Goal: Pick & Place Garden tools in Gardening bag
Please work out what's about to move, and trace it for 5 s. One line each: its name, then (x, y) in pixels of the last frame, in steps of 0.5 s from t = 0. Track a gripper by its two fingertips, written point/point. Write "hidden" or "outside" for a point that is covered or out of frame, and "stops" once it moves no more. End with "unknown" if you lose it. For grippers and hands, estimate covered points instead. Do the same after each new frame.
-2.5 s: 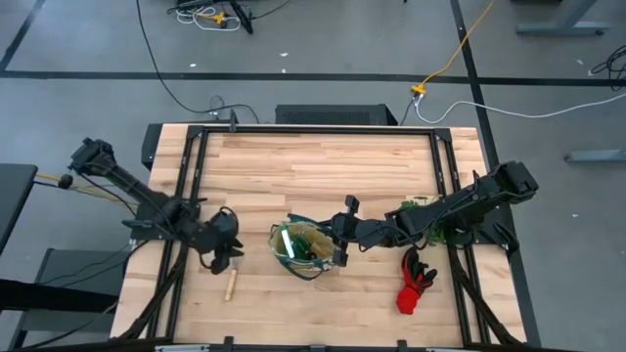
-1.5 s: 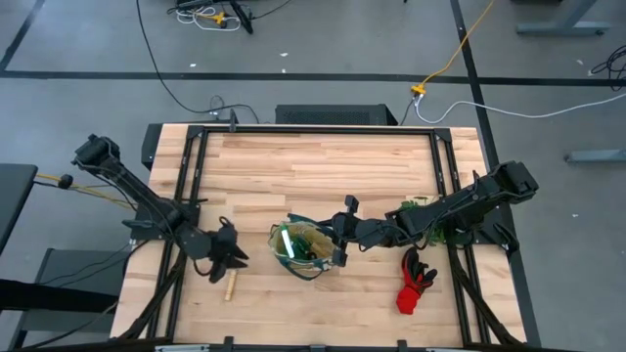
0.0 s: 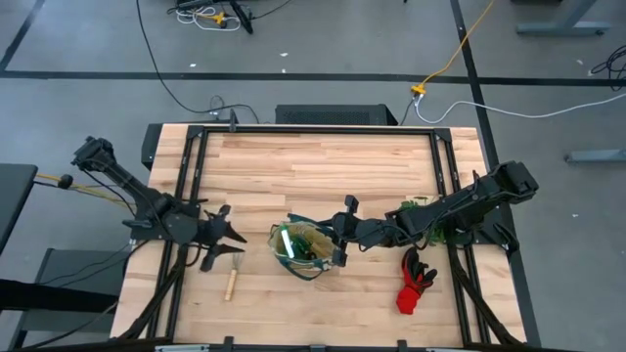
small hand rake with wooden handle: (233, 277) (233, 277) (233, 277) (233, 277) (233, 277) (233, 277) (233, 277) (235, 277) (240, 273) (242, 263) (241, 243)
robot's left gripper: (247, 243)/(244, 251) (230, 240)/(230, 246) (224, 249)/(225, 254) (225, 249)/(227, 253) (230, 252)/(232, 256) (231, 249)/(233, 254) (232, 249)/(234, 253) (233, 251)/(233, 252) (231, 251)/(231, 251) (225, 241)/(225, 241) (225, 217)/(225, 217)

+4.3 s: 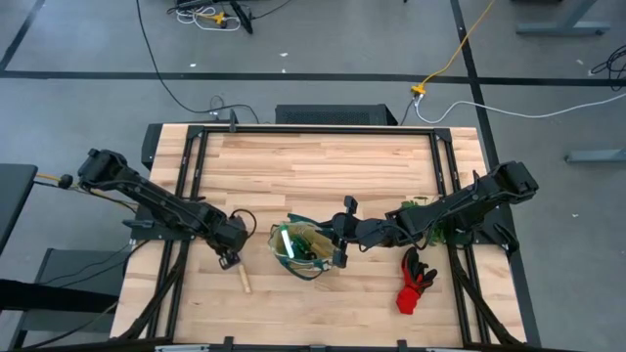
small hand rake with wooden handle: (243, 271) (241, 252) (242, 229) (257, 217) (272, 211) (287, 206) (295, 200) (297, 200) stops
robot's left gripper: (229, 249)/(229, 249) (226, 227)/(226, 227) (226, 204)/(226, 204) (240, 190)/(240, 190) (260, 182)/(260, 182) (274, 180)/(274, 180) (283, 176)/(283, 176) (285, 177)/(285, 177) (288, 179)/(288, 179) (291, 180)/(291, 180) (294, 183)/(294, 183)
robot's right gripper: (316, 230)/(317, 225) (316, 230)/(317, 225) (315, 229)/(317, 225) (311, 220)/(313, 215) (303, 208)/(304, 204) (300, 211)/(300, 205) (300, 207)/(300, 198) (300, 202)/(301, 193) (300, 200)/(301, 191) (300, 199)/(301, 190) (294, 201)/(294, 198)

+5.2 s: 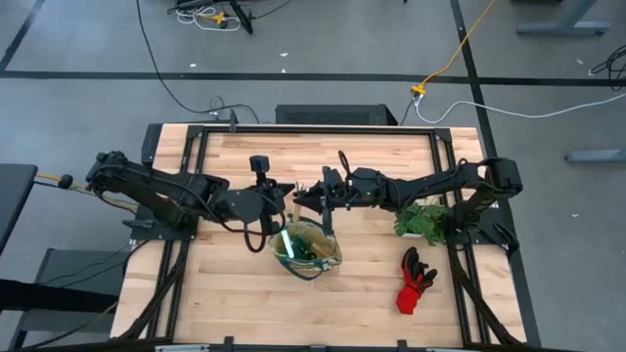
small hand rake with wooden handle: (297, 205) (306, 208) (314, 237) (317, 245) (319, 247) stops
robot's left gripper: (294, 183)/(294, 183) (290, 182)/(290, 185) (272, 174)/(273, 177) (267, 185)/(268, 189) (262, 185)/(263, 189) stops
robot's right gripper: (294, 202)/(294, 199) (300, 207)/(300, 204) (307, 233)/(308, 230) (310, 238)/(310, 234) (313, 238)/(314, 234) (316, 237)/(317, 234) (316, 242)/(317, 235) (316, 246)/(318, 236) (322, 243)/(324, 231) (360, 263)/(361, 256) (394, 269)/(399, 264)

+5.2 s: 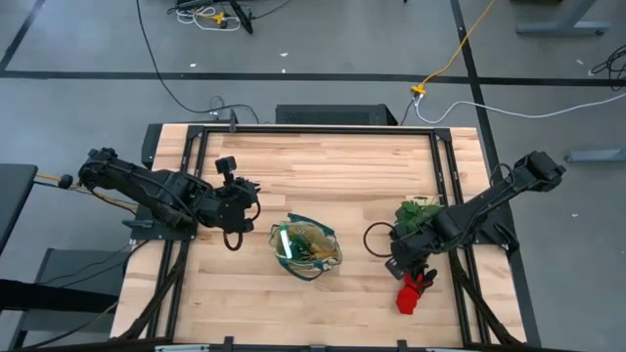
red and black gardening gloves: (414, 281) (414, 281) (413, 281) (412, 282) (408, 278) (399, 268) (369, 235) (337, 215) (317, 211) (308, 215) (308, 220)
robot's right gripper: (399, 269)/(404, 264) (405, 273)/(411, 269) (406, 274)/(412, 270) (403, 277)/(409, 273) (402, 277)/(402, 277) (395, 272)/(395, 271) (367, 233)/(367, 233) (340, 213)/(340, 213) (319, 213)/(319, 213) (311, 218)/(311, 218) (312, 220)/(312, 220)

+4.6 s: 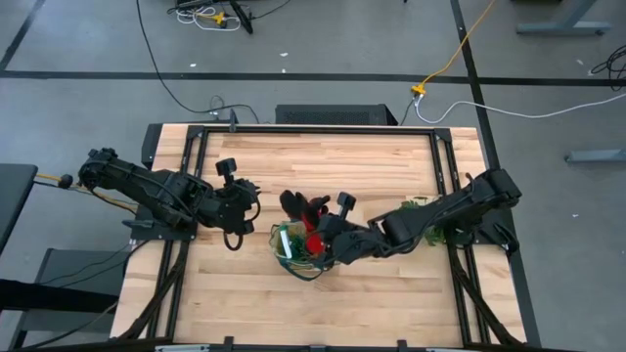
red and black gardening gloves: (307, 217) (308, 221) (307, 232) (306, 242) (307, 250) stops
robot's right gripper: (310, 220)/(310, 220) (311, 222)/(311, 222) (313, 237)/(313, 237) (315, 248)/(315, 248) (315, 256)/(315, 256) (314, 260)/(315, 257) (315, 260)/(316, 257) (316, 263)/(317, 256) (318, 266)/(319, 254) (322, 260)/(323, 250) (331, 243)/(332, 235)

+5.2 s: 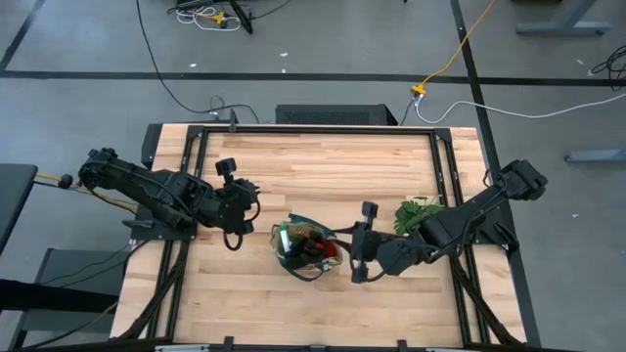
robot's left gripper: (259, 188)/(260, 191) (258, 183)/(259, 186) (252, 188)/(253, 191) (261, 204)/(261, 207) (259, 214)/(260, 217) (258, 215)/(259, 218) (258, 213)/(258, 216) (258, 213)/(258, 215) (254, 207)/(254, 210) (249, 203)/(250, 205) (238, 193)/(238, 195)
robot's right gripper: (331, 239)/(333, 232) (345, 206)/(347, 199) (367, 193)/(368, 188) (371, 195)/(371, 189) (376, 199)/(376, 194) (377, 194)/(378, 189) (376, 195)/(377, 191) (377, 195)/(378, 190) (383, 190)/(384, 186) (399, 181)/(399, 176) (425, 170)/(425, 165)

